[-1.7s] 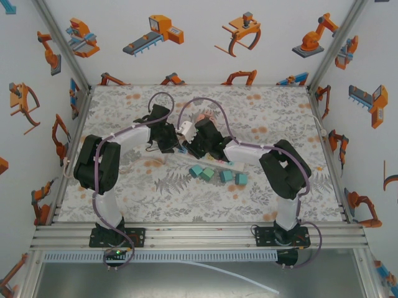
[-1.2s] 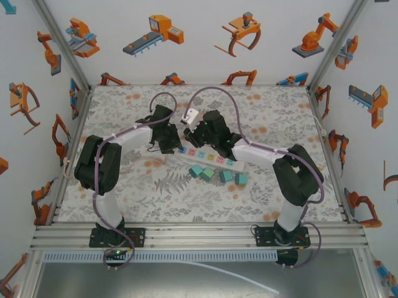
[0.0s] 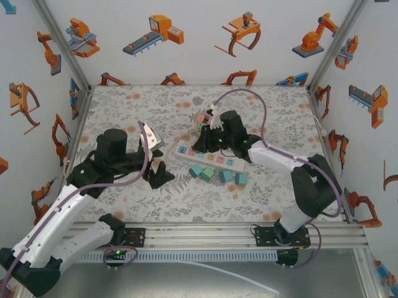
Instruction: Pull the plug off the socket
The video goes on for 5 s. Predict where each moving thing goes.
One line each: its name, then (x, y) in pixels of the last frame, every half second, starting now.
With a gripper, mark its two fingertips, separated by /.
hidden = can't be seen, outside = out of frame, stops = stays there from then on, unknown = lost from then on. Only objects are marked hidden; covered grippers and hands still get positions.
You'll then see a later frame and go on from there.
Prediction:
round pink socket: (206, 126) (206, 126) (206, 126) (206, 126) (206, 126) (206, 126) (205, 126) (203, 128) (200, 132) stops
green plug: (203, 127) (203, 127) (203, 127) (203, 127) (203, 127) (203, 127) (202, 128) (201, 130) (198, 134) stops
pink plug: hidden hidden (211, 123) (211, 123) (211, 123) (211, 123) (211, 123) (209, 125) (205, 129) stops
brownish pink plug: (208, 117) (208, 117) (208, 117) (208, 117) (208, 117) (208, 117) (207, 117) (205, 120) (199, 123) stops
robot's left gripper: (166, 148)/(177, 169) (166, 162)/(173, 185) (160, 159)/(169, 181) (160, 155)/(170, 177) (155, 130)/(175, 141) (162, 112)/(182, 107) (169, 109)/(188, 103) (171, 116)/(188, 110) (180, 116)/(191, 111) (187, 122)/(195, 119) (188, 123)/(195, 120)
robot's right gripper: (193, 137)/(198, 137) (174, 155)/(179, 154) (174, 159)/(181, 157) (175, 156)/(185, 153) (191, 122)/(205, 118) (215, 98)/(227, 100) (210, 109)/(220, 112) (206, 113)/(213, 114) (201, 116)/(207, 117) stops

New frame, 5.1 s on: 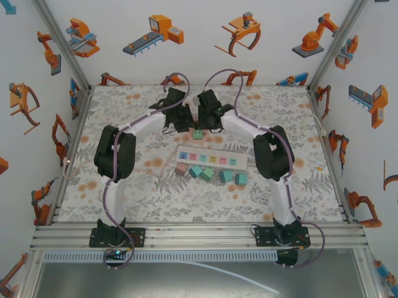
robot's left gripper: (189, 123)/(195, 120) (191, 122)/(198, 120) (191, 120)/(198, 119) (192, 120)/(199, 118) (191, 118)/(198, 116) (192, 117)/(199, 115) (195, 116)/(202, 115) (195, 116)/(202, 115) (191, 120)/(200, 118) (186, 110)/(195, 108) (193, 115)/(197, 114)
robot's right gripper: (200, 118)/(207, 118) (202, 117)/(208, 118) (205, 115)/(211, 117) (203, 115)/(210, 116) (204, 112)/(211, 114) (203, 110)/(209, 111) (208, 104)/(208, 104) (213, 112)/(223, 114) (206, 106)/(216, 109) (206, 115)/(216, 117) (206, 115)/(214, 117)

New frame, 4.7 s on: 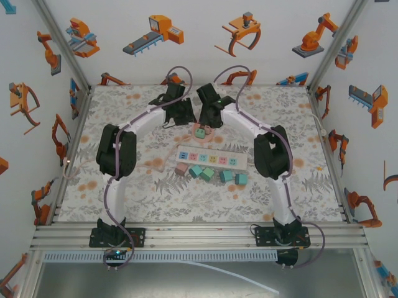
round pink socket: (203, 132) (204, 132) (204, 132) (207, 131) (209, 130) (211, 129) (211, 129) (211, 131) (209, 133) stops
green plug: (200, 133) (201, 133) (201, 132) (204, 132) (206, 131) (208, 130) (209, 130) (208, 132) (205, 135) stops
pink plug: (208, 129) (209, 128) (209, 128) (212, 127) (214, 126) (216, 125) hidden hidden (241, 130) (238, 162) (236, 191)
brownish pink plug: (204, 124) hidden hidden hidden hidden hidden (214, 121) (214, 121) (213, 124) stops
robot's left gripper: (188, 115)/(196, 113) (193, 115)/(198, 114) (195, 115)/(199, 114) (198, 113)/(202, 113) (202, 113)/(206, 113) (203, 113)/(206, 113) (204, 112)/(207, 112) (203, 112)/(207, 112) (192, 116)/(204, 116) (193, 132)/(202, 139) (191, 168)/(195, 187)
robot's right gripper: (206, 114)/(214, 117) (207, 116)/(213, 117) (208, 119)/(214, 120) (210, 117)/(216, 118) (213, 115)/(219, 116) (215, 116)/(221, 117) (215, 113)/(221, 115) (213, 87)/(220, 89) (241, 93)/(247, 96) (243, 158)/(247, 160) (237, 184)/(242, 186)

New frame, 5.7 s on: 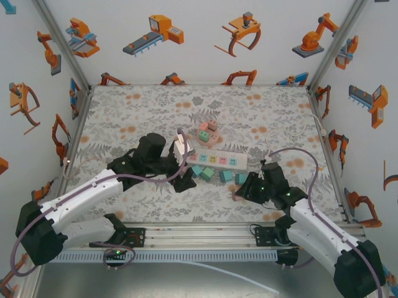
robot's left gripper: (192, 160)/(200, 178) (187, 150)/(200, 167) (178, 126)/(194, 126) (183, 109)/(197, 105) (189, 121)/(201, 117) (195, 121)/(204, 119) (197, 121)/(204, 119) (198, 122)/(205, 120) (199, 119)/(206, 118) (205, 120)/(211, 120) (205, 120)/(211, 121)
robot's right gripper: (240, 184)/(247, 188) (248, 160)/(257, 162) (227, 106)/(239, 100) (206, 110)/(214, 104) (204, 120)/(210, 114) (205, 121)/(209, 117) (205, 120)/(209, 116) (207, 121)/(211, 118) (207, 118)/(211, 115) (209, 119)/(214, 116) (212, 119)/(217, 117)

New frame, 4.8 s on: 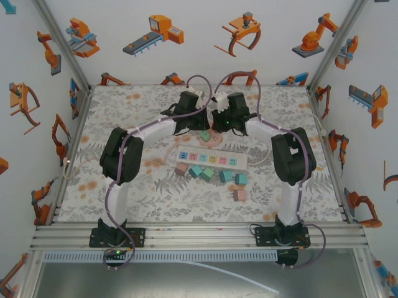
brownish pink plug: (217, 128) (219, 129) (218, 122) (222, 108) (232, 116) (226, 148) (220, 181) (219, 193) (220, 192) stops
robot's left gripper: (205, 120)/(211, 120) (207, 122)/(213, 122) (207, 122)/(213, 122) (206, 122)/(214, 122) (198, 116)/(212, 117) (188, 128)/(200, 140) (193, 163)/(198, 181) (195, 166)/(201, 184) (183, 147)/(199, 153) (185, 133)/(200, 126) (194, 135)/(204, 127)
robot's right gripper: (210, 119)/(215, 116) (214, 121)/(219, 119) (212, 110)/(217, 108) (219, 96)/(225, 95) (245, 98)/(250, 99) (232, 150)/(236, 152) (219, 180)/(224, 181) (218, 179)/(225, 179) (224, 155)/(234, 154) (225, 116)/(235, 117) (220, 127)/(229, 128)

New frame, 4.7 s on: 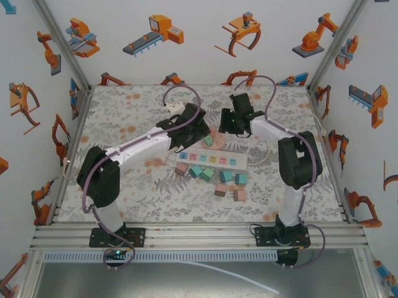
round pink socket: (214, 139) (214, 139) (212, 139) (209, 140) (207, 139) stops
green plug: (208, 140) (208, 140) (205, 141) (201, 140) (199, 138) (198, 136) (198, 135) (199, 136) (199, 136) (198, 134) (202, 128)
robot's left gripper: (190, 132)/(202, 124) (195, 135)/(204, 129) (199, 135)/(207, 131) (198, 131)/(204, 130) (197, 129)/(204, 128) (200, 124)/(206, 126) (200, 123)/(206, 125) (200, 127)/(207, 128) (199, 127)/(205, 126) (202, 125)/(209, 127) (207, 114)/(213, 115)
robot's right gripper: (221, 121)/(231, 123) (221, 128)/(229, 129) (220, 130)/(227, 132) (219, 133)/(227, 136) (216, 132)/(221, 135) (217, 131)/(221, 134) (216, 131)/(221, 133) (212, 132)/(222, 137) stops

